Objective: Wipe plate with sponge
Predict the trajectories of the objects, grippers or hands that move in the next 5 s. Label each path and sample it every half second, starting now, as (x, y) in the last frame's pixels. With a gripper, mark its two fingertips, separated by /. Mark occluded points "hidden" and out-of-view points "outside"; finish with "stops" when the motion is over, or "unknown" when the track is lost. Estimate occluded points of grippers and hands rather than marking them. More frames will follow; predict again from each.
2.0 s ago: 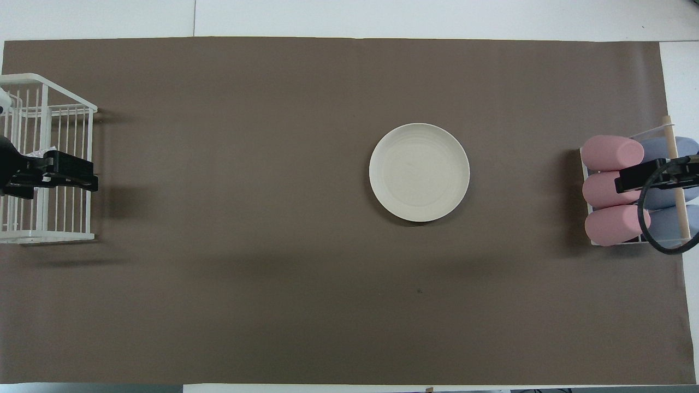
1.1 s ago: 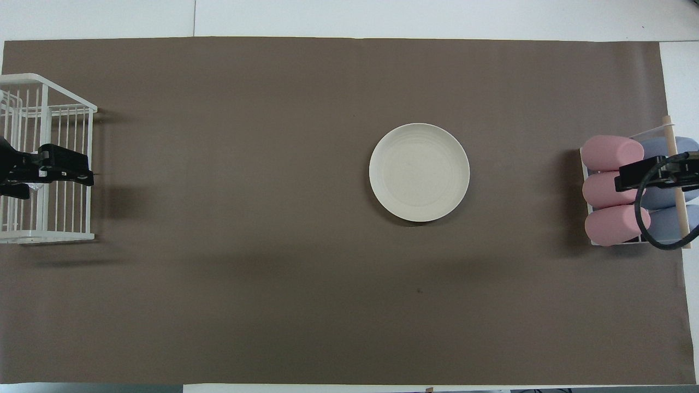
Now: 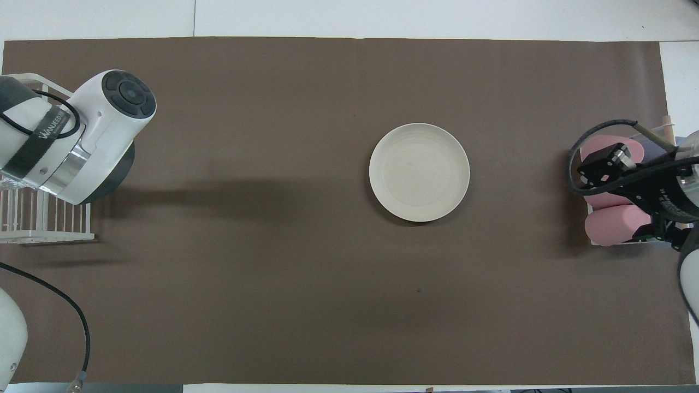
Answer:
silver mesh sponge: hidden hidden hidden hidden (123, 188) (193, 198) (259, 227) (306, 255) (323, 267) stops
robot's left gripper: (70, 168)/(13, 153) (54, 168)/(17, 158) (35, 165)/(33, 164) (50, 166)/(47, 166) (106, 172)/(104, 173) (180, 179)/(179, 180) (238, 219)/(237, 220) (286, 242)/(286, 243) (303, 255)/(303, 256) stops
robot's right gripper: (634, 231)/(580, 188) (594, 251)/(556, 195) (586, 256)/(551, 198) (570, 261)/(542, 200) (551, 269)/(526, 207) (552, 270)/(526, 208) (531, 270)/(510, 207) (433, 284)/(426, 218) (343, 313)/(344, 251) (341, 299)/(344, 239) (341, 293)/(344, 235)

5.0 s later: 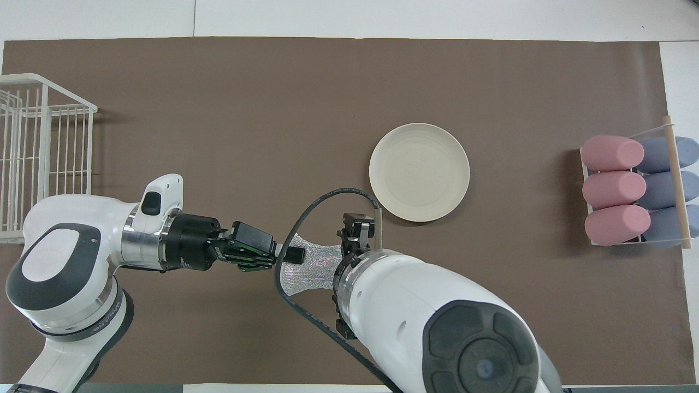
silver mesh sponge: (322, 266) (315, 263) (313, 263) (318, 262) (373, 216) (396, 206) (399, 202) (430, 189) (388, 196) (421, 185) (405, 190)
robot's left gripper: (300, 255)/(300, 256) (300, 255)/(300, 256) (299, 254)/(299, 256) (285, 252)/(281, 268) (245, 241)/(232, 254) (213, 236)/(185, 243) (189, 239)/(154, 240) stops
robot's right gripper: (341, 293)/(344, 235) (337, 271)/(338, 253) (337, 265)/(337, 259) (343, 260)/(343, 255) (395, 207)/(394, 203) (415, 197)/(414, 194) (415, 195)/(414, 192) (445, 182)/(444, 179) (402, 191)/(401, 188) (434, 176)/(433, 173) (432, 176)/(431, 173)

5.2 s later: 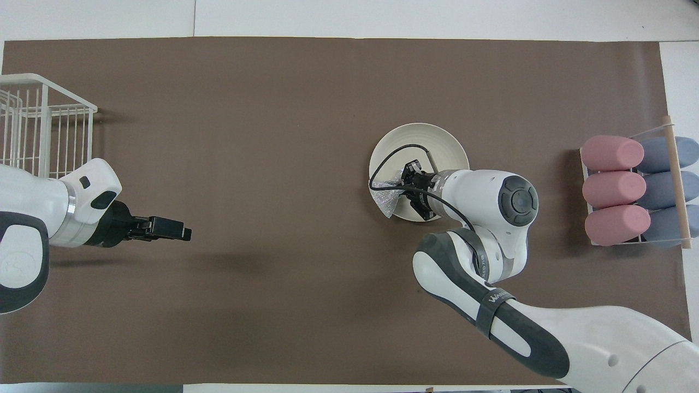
silver mesh sponge: (388, 195) (383, 195) (373, 194) (333, 211) (288, 238) (283, 243) (284, 242) (283, 239) (273, 229) (227, 211) (155, 205)
robot's left gripper: (186, 234)/(151, 235) (186, 234)/(151, 235) (200, 224)/(168, 234) (219, 199)/(207, 224) (254, 207)/(249, 232) (264, 212)/(259, 236) (278, 226)/(276, 234) (277, 231)/(276, 232) (262, 222)/(262, 224) (216, 204)/(215, 206) (143, 192)/(141, 193)
robot's right gripper: (403, 189)/(402, 186) (397, 192)/(396, 189) (399, 185)/(398, 181) (362, 204)/(361, 200) (308, 244)/(308, 239) (310, 240)/(309, 235) (310, 239)/(310, 234) (311, 238)/(311, 232) (373, 237)/(358, 194) (528, 223)/(476, 186) (643, 217)/(577, 202)

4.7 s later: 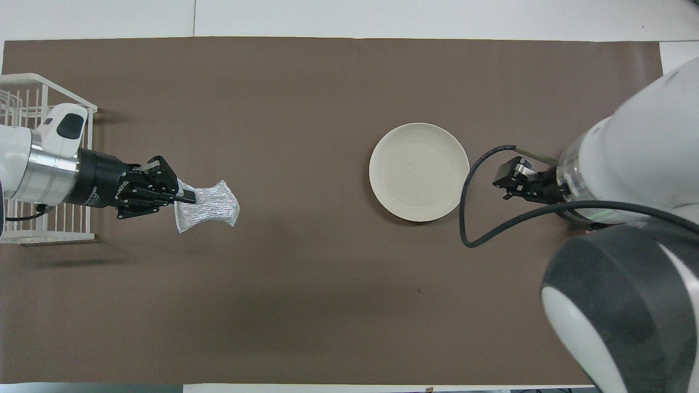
silver mesh sponge: (206, 205) (129, 204) hidden hidden hidden hidden hidden hidden hidden hidden hidden
robot's left gripper: (190, 197)/(189, 199) (125, 191)/(122, 192) (26, 176)/(22, 176) (2, 166)/outside (20, 172)/(16, 172) (34, 171)/(31, 171) (55, 169)/(14, 169) (65, 168)/(7, 169) (65, 168)/(8, 169) (69, 161)/(10, 165) (71, 152)/(7, 164)
robot's right gripper: (573, 221)/(512, 194) (651, 214)/(584, 202) (650, 187)/(585, 187) (655, 169)/(593, 175) (671, 175)/(608, 179) (673, 179)/(613, 181) (682, 179)/(621, 180) stops

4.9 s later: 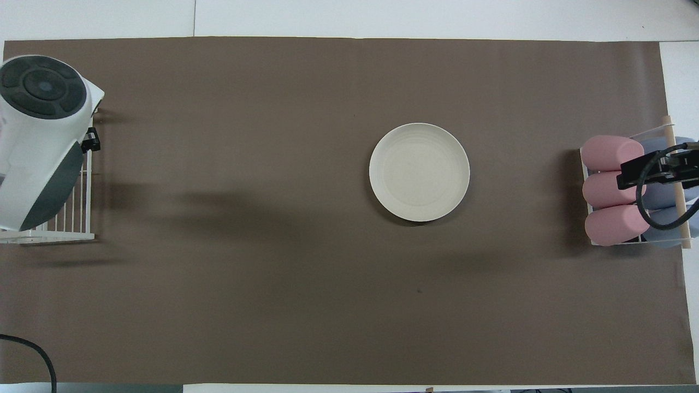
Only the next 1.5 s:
robot's left gripper: (70, 152)/(6, 163) (63, 171)/outside (80, 190)/(18, 204) (74, 181)/(13, 195)

